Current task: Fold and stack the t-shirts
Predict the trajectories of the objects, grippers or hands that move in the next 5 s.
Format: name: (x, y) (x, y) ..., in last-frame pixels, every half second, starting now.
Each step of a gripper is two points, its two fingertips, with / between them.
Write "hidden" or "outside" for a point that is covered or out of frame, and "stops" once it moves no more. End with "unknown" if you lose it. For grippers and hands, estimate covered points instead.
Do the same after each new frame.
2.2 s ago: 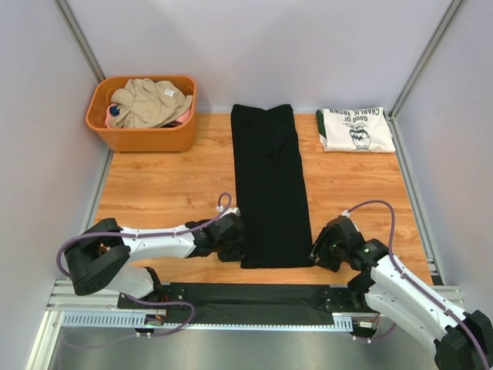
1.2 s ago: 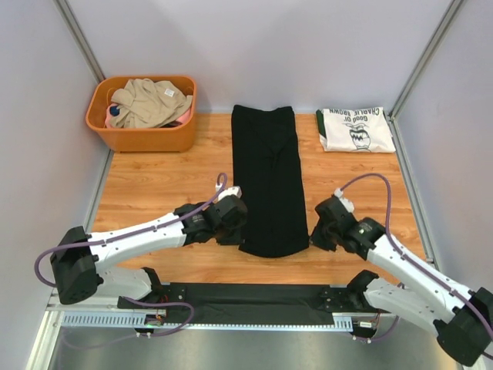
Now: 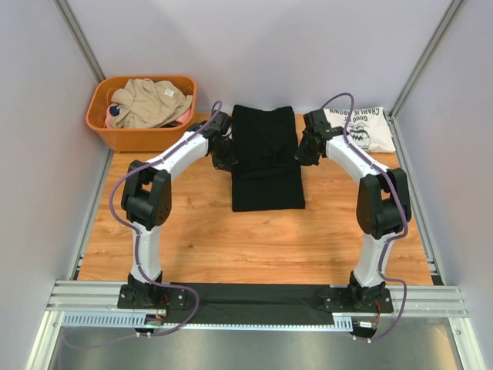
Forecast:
black t-shirt: (267, 160) (267, 160) (267, 160) (267, 160) (267, 160) (267, 160) (267, 162) (266, 178) (261, 195) (260, 194) (260, 190)
robot's left gripper: (234, 171)/(234, 171) (222, 148)/(233, 143) (213, 187)/(225, 183) (218, 213)/(230, 210) (229, 213)/(241, 211) (233, 208)/(242, 206) (240, 207)/(240, 207) (235, 228)/(235, 228) (221, 223)/(221, 223) (221, 182)/(221, 182) (219, 145)/(238, 137)
robot's right gripper: (299, 163)/(299, 163) (299, 134)/(314, 142) (302, 195)/(317, 202) (296, 203)/(309, 209) (294, 201)/(303, 205) (299, 201)/(302, 203) (300, 203)/(300, 203) (306, 224)/(306, 224) (308, 222)/(308, 222) (304, 186)/(304, 186) (290, 136)/(309, 149)

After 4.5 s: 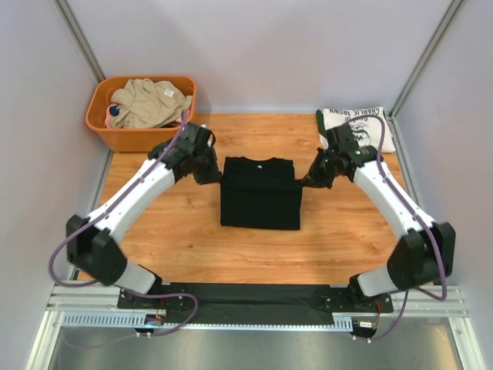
black t-shirt: (260, 193) (260, 190) (260, 190) (250, 197) (268, 191) (312, 159) (351, 128) (352, 123) (355, 120) (354, 129) (354, 129)
robot's left gripper: (222, 180)/(222, 180) (219, 149)/(238, 140) (217, 173)/(240, 168) (193, 201)/(218, 198) (169, 210)/(195, 210) (166, 213)/(192, 213) (167, 213)/(192, 213) (167, 213)/(192, 214) (169, 215)/(194, 216) (169, 215)/(194, 217) (162, 212)/(190, 212)
robot's right gripper: (303, 184)/(303, 184) (291, 140)/(310, 153) (284, 174)/(302, 185) (265, 174)/(266, 175) (284, 168)/(284, 168) (333, 136)/(333, 136) (358, 100)/(359, 100) (361, 98)/(361, 98) (373, 95)/(373, 95) (363, 105)/(386, 109) (367, 80)/(396, 89)

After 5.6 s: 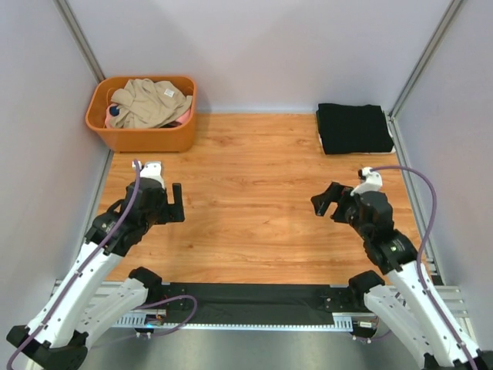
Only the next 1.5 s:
robot's left gripper: (154, 208)/(182, 207) (149, 210)/(175, 208) (151, 195)/(174, 196) (143, 187)/(166, 186)
robot's right gripper: (313, 198)/(338, 202) (330, 196)/(356, 205) (340, 194)/(367, 201) (336, 181)/(362, 186)

